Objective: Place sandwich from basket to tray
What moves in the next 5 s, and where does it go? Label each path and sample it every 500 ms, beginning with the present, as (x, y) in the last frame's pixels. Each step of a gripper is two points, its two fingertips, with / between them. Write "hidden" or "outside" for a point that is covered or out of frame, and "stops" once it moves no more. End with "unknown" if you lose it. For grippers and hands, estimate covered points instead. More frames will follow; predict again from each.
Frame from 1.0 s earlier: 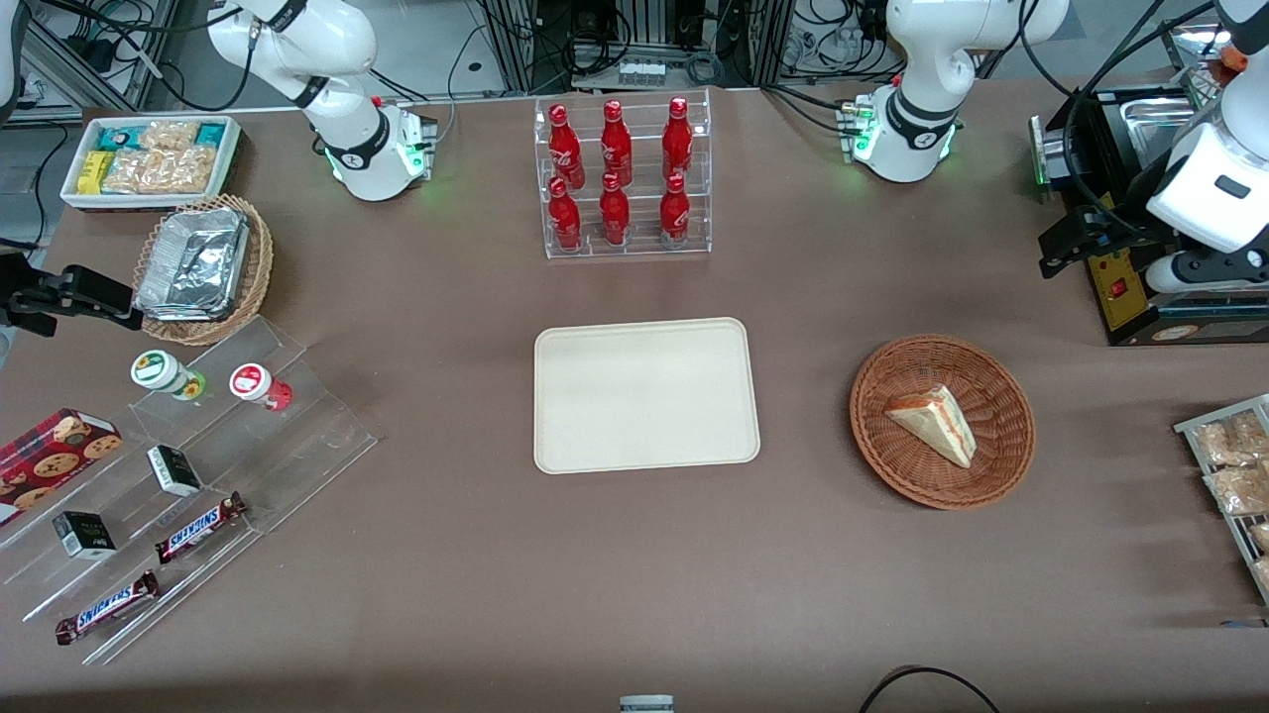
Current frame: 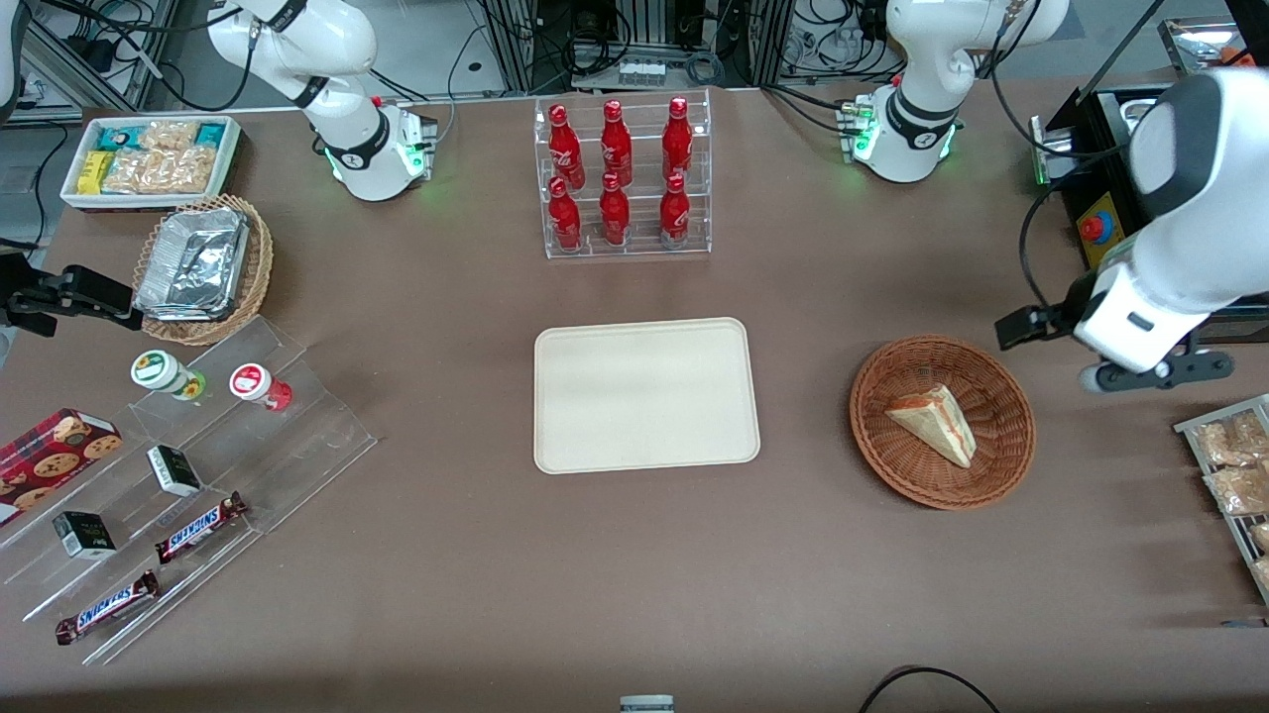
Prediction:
triangular sandwich: (936, 424) (936, 424) (936, 424) (936, 424) (936, 424) (936, 424) (920, 423) (837, 419) (725, 411) (654, 406) (643, 399)
gripper: (1005, 343)/(1076, 333) (971, 389)/(1029, 366) (933, 420)/(979, 389) (917, 414)/(960, 384) (917, 412)/(956, 384) (927, 412)/(940, 401) (928, 404)/(937, 399) (824, 384)/(835, 382) (704, 374)/(713, 373) (646, 379)/(655, 379) (638, 371)/(646, 370)

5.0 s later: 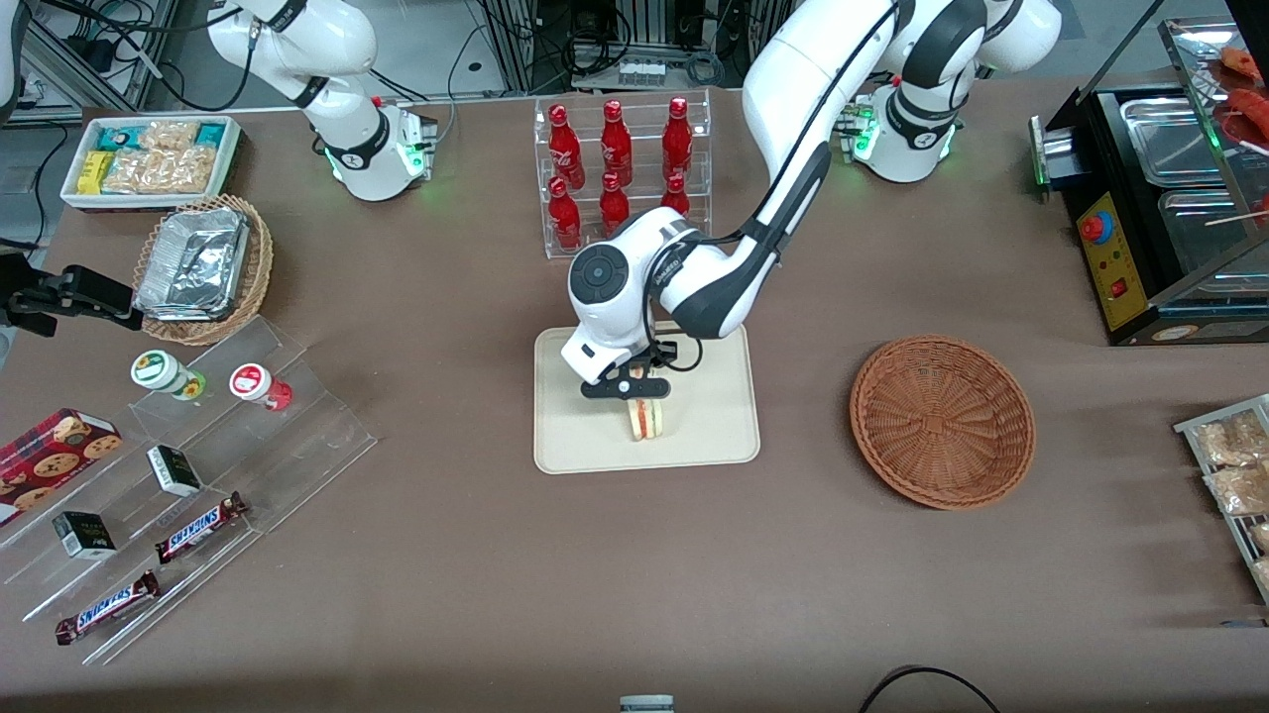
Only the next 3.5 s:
gripper: (638, 371)/(646, 370) (639, 370)/(648, 369) (619, 373)/(661, 371) (649, 370)/(710, 362) (759, 351)/(831, 338) (871, 328)/(947, 311) (960, 283)/(1042, 277) (1026, 252)/(1107, 249)

